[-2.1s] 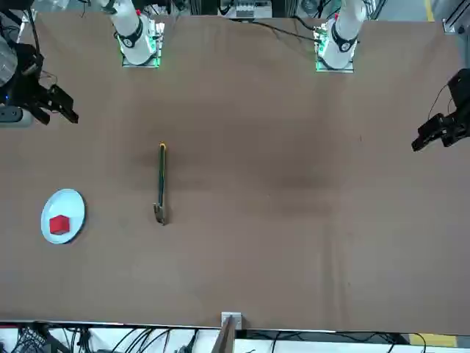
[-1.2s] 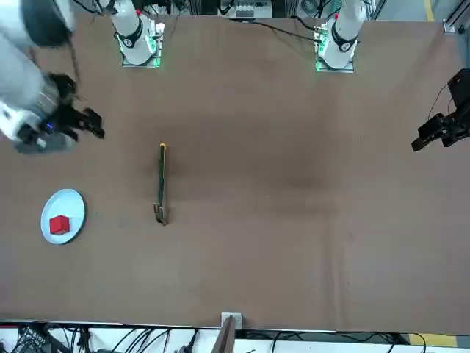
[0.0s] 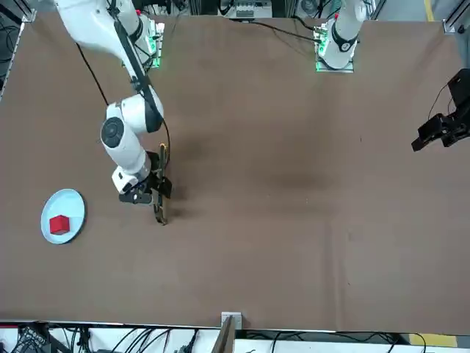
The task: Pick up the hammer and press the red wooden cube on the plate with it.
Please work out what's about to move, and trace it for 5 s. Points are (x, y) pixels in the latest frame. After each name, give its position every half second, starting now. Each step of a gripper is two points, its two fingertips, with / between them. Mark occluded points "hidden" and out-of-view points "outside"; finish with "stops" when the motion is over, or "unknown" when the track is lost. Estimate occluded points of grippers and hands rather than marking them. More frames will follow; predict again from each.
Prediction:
green-handled claw hammer: (161, 186) (161, 186) (161, 186) (140, 187) (113, 187) (79, 186) (48, 179) (52, 178) (55, 182) (46, 182) (44, 183)
left gripper: (170, 197)/(153, 198) (170, 200)/(154, 200) (166, 201)/(158, 200) (144, 202)/(138, 201) (116, 204)/(110, 202) (83, 204)/(78, 200) (53, 197)/(50, 192) (58, 195)/(55, 191) (61, 199)/(59, 194) (52, 199)/(50, 195) (50, 200)/(48, 195)

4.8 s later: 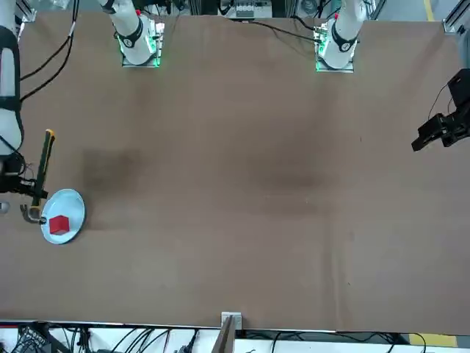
green-handled claw hammer: (40, 180) (48, 186) (50, 187) (53, 186) (47, 191) (51, 186) (54, 189) (83, 186) (128, 182) (147, 183) (150, 183)
left gripper: (47, 197)/(45, 193) (54, 202)/(52, 198) (56, 203)/(54, 198) (59, 201)/(57, 197) (52, 207)/(51, 202) (57, 201)/(54, 196) (60, 203)/(58, 199) (89, 202)/(87, 197) (133, 199)/(129, 195) (152, 198)/(146, 196) (154, 197)/(147, 196)

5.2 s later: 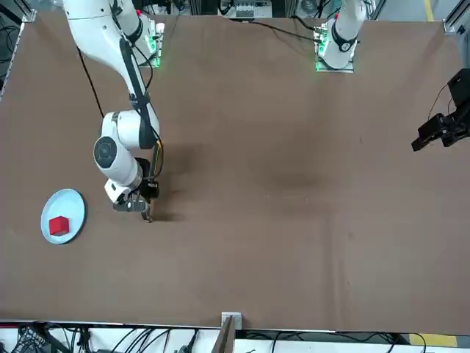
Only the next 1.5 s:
left gripper: (156, 197)/(148, 196) (134, 185)/(119, 187) (112, 173)/(90, 179) (101, 167)/(76, 174)

